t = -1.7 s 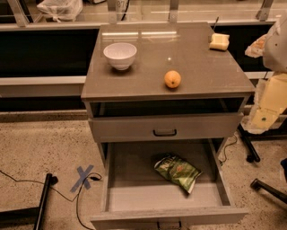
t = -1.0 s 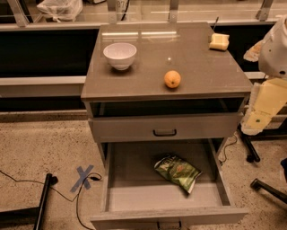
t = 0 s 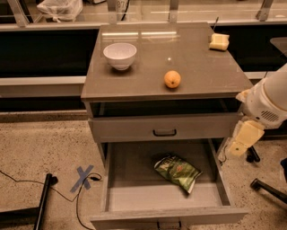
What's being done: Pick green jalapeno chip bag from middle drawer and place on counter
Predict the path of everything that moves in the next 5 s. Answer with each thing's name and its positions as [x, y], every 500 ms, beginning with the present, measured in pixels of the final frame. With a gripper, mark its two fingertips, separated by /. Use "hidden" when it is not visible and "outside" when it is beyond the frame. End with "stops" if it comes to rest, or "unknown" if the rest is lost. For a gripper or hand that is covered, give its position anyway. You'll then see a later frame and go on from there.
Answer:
robot gripper with yellow fingers: [231, 154]/[237, 97] [214, 165]/[224, 117] [200, 180]/[213, 140] [197, 177]/[212, 138] [192, 181]/[207, 143] [186, 188]/[201, 151] [181, 195]/[195, 159] [177, 191]/[190, 160] [176, 185]/[185, 165] [176, 179]/[180, 173] [177, 175]/[178, 172]

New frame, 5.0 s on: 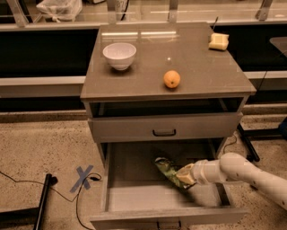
green jalapeno chip bag: [174, 172] [182, 168] [193, 160] [203, 146] [209, 124] [216, 106] [226, 86] [236, 66] [239, 62] [233, 52] [221, 45]
robot gripper with yellow fingers: [177, 175]/[178, 172] [189, 170]/[189, 167] [202, 161]/[202, 158] [214, 147]/[213, 143] [220, 123]/[219, 119] [227, 101]/[228, 96] [236, 78]/[237, 73] [246, 57]/[247, 52] [249, 52]/[251, 47] [242, 44]/[244, 39] [230, 37]/[232, 32]

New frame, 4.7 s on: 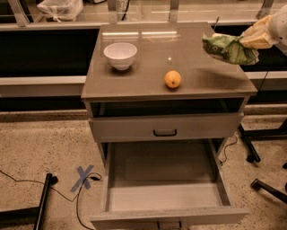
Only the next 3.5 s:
green jalapeno chip bag: [230, 49] [216, 43] [202, 37] [189, 39] [179, 57] [178, 60] stops
robot gripper with yellow fingers: [240, 41]/[242, 36] [225, 36]/[227, 30] [210, 30]/[212, 25] [197, 32]/[201, 19] [187, 49]/[197, 14] [189, 57]/[202, 4] [197, 55]/[212, 0] [204, 50]/[222, 0]

